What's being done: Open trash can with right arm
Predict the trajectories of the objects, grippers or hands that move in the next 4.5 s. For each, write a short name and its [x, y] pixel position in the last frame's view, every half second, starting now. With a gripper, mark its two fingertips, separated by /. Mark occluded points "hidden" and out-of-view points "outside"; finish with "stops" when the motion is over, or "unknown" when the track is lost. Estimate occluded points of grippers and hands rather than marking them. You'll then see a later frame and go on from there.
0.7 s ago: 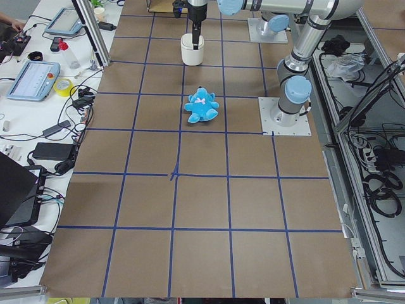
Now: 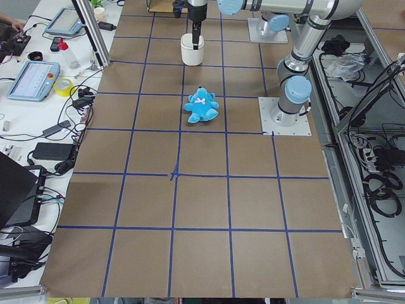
left gripper: [192, 20]/[193, 20] [191, 23]/[193, 23] [191, 27]/[192, 27] [191, 30]/[192, 30] [191, 32]/[192, 32] [191, 32]/[192, 32] [192, 27]/[193, 27] [192, 24]/[193, 24] [192, 21]/[193, 21] [192, 20]/[193, 20]

